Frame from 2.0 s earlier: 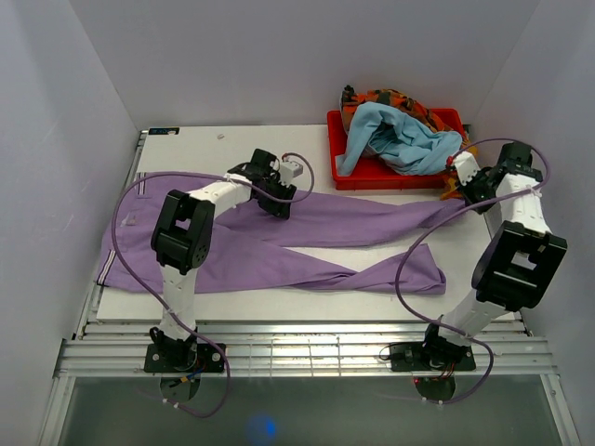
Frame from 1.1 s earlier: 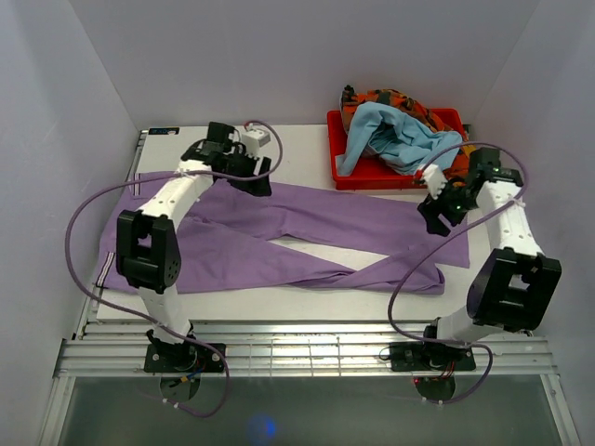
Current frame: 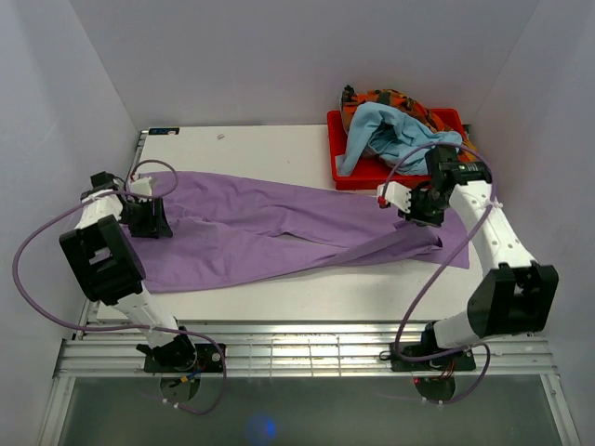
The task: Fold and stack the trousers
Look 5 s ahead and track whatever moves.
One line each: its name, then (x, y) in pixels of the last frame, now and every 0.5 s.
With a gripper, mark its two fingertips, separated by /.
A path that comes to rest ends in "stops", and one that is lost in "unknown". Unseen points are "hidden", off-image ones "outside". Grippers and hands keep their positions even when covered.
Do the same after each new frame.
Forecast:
purple trousers: (264, 231) (284, 239) (291, 242) (292, 242) (281, 236) (277, 233) (280, 233) (282, 233) (283, 234) stops
robot's left gripper: (158, 235)/(172, 234) (156, 248)/(166, 246) (155, 245)/(165, 243) (153, 242)/(165, 241) (150, 236)/(161, 234) (150, 240)/(158, 239) (148, 241)/(158, 240) (145, 240)/(158, 238) (144, 239)/(155, 237) (146, 245)/(146, 245) (126, 242)/(143, 243)
robot's right gripper: (419, 226)/(419, 226) (442, 310)/(437, 279) (450, 256)/(457, 237) (462, 287)/(468, 274) (483, 228)/(483, 228) (464, 299)/(469, 287) (514, 257)/(526, 227) (471, 276)/(481, 260) (473, 282)/(473, 281) (492, 251)/(492, 250) (481, 287)/(494, 261)

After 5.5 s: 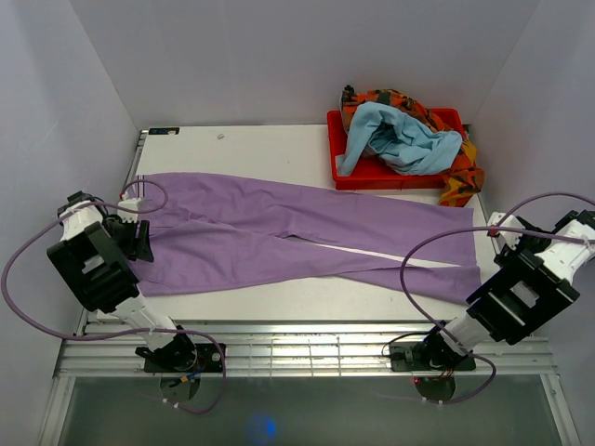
purple trousers: (286, 240) (286, 240) (288, 240) (284, 239) (294, 244) (292, 247) (293, 249) (294, 249) (295, 256) (296, 259) (293, 261)
robot's left gripper: (136, 258)/(153, 259) (138, 259)/(154, 259) (139, 266)/(152, 266) (140, 268)/(140, 268) (139, 267)/(139, 267) (133, 267)/(133, 267) (117, 254)/(132, 255) (120, 256)/(136, 257) (132, 279)/(149, 281) (139, 213)/(155, 214) (143, 232)/(155, 231)
robot's right gripper: (506, 272)/(518, 247) (472, 284)/(480, 265) (478, 270)/(478, 269) (506, 263)/(506, 263) (516, 258)/(516, 258) (500, 279)/(500, 279) (499, 267)/(500, 266) (483, 267)/(495, 252) (471, 266)/(482, 255) (442, 234)/(452, 224) (452, 245)/(463, 235)

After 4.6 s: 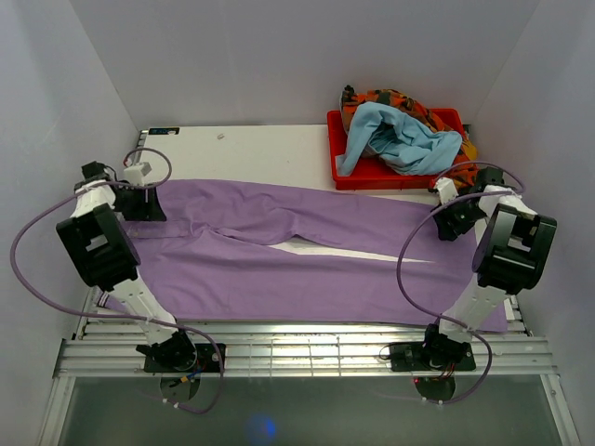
purple trousers: (296, 259) (292, 263) (288, 267) (288, 267) (288, 266) (289, 266) (289, 266) (289, 266) (282, 259) (282, 277) (284, 288)
robot's left gripper: (151, 218)/(165, 218) (137, 235)/(150, 235) (124, 201)/(142, 206) (126, 186)/(143, 190) (126, 186)/(143, 190) (124, 187)/(140, 191) (128, 186)/(143, 198) (142, 197)/(142, 197) (130, 178)/(130, 178) (86, 228)/(86, 228) (111, 304)/(111, 304)
robot's right gripper: (441, 238)/(451, 229) (456, 249)/(467, 239) (466, 207)/(481, 190) (454, 220)/(461, 205) (453, 221)/(456, 212) (457, 210)/(457, 209) (458, 213)/(458, 212) (460, 209)/(460, 209) (479, 189)/(479, 188) (496, 241)/(496, 241) (473, 319)/(473, 319)

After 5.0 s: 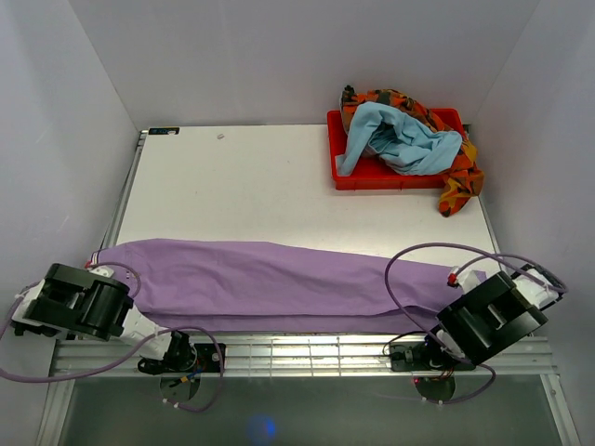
purple trousers: (284, 288) (291, 270) (291, 256) (288, 252) (286, 260) stops
robot's left gripper: (113, 304)/(113, 304) (128, 268)/(128, 268) (128, 261)/(128, 261) (114, 235)/(114, 235) (113, 265)/(118, 267) (96, 237)/(118, 251) (145, 259)/(160, 268) (143, 270)/(149, 272) (139, 273)/(139, 273) (129, 258)/(129, 258) (123, 277)/(128, 281)
robot's right gripper: (471, 321)/(471, 321) (472, 318)/(472, 318) (479, 263)/(480, 263) (492, 253)/(493, 252) (480, 287)/(481, 282) (505, 260)/(518, 229) (467, 293)/(477, 270) (477, 285)/(477, 284) (472, 295)/(472, 295) (473, 301)/(473, 301) (474, 303)/(475, 300)

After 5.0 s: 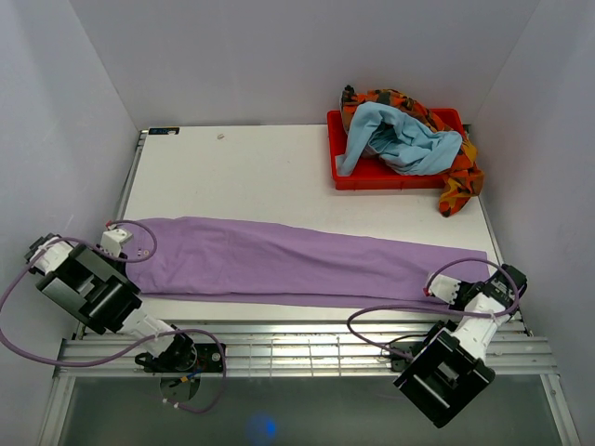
robot's left gripper: (122, 276)/(129, 281) (108, 269)/(125, 287) (104, 274)/(111, 286) (96, 257)/(96, 257) (108, 280)/(112, 285) (62, 261)/(88, 282) (189, 232)/(199, 253) (287, 280)/(288, 286) (316, 296)/(316, 304) (315, 293)/(315, 299) (318, 293)/(318, 293)
robot's right gripper: (474, 303)/(475, 300) (475, 302)/(475, 302) (475, 302)/(476, 302) (474, 302)/(474, 302) (476, 304)/(476, 302) (483, 302)/(493, 271) (458, 267)/(464, 250) (430, 276)/(435, 271) (433, 279)/(437, 276) stops

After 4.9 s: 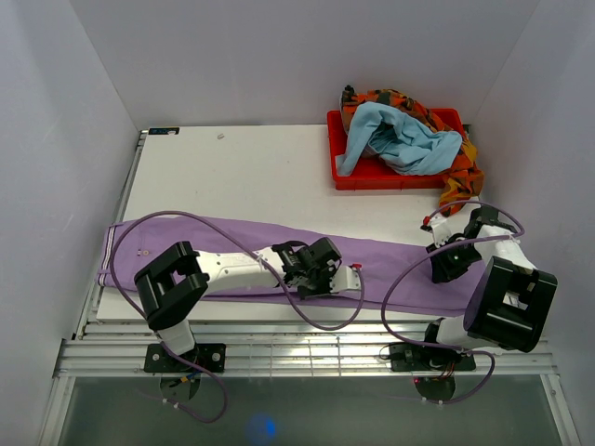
purple trousers: (288, 266) (290, 272) (292, 272) (295, 269) (298, 266) (301, 263) (305, 264) (309, 265) (311, 267) (311, 270) (310, 272)
robot's left gripper: (317, 292)/(317, 292) (317, 307)/(317, 307) (322, 306)/(322, 306) (324, 291)/(324, 291) (301, 287)/(306, 303) (224, 196)/(241, 208) (230, 215)/(238, 221) (234, 225)/(234, 225) (233, 252)/(233, 252) (229, 251)/(229, 251) (230, 239)/(230, 239)
robot's right gripper: (434, 281)/(437, 278) (436, 277)/(440, 274) (443, 280)/(452, 275) (468, 267)/(480, 263) (458, 286)/(467, 284) (467, 253)/(478, 247) (374, 210)/(384, 196) (305, 219)/(311, 207) (281, 228)/(286, 215) (267, 251)/(271, 234) (261, 255)/(263, 237)

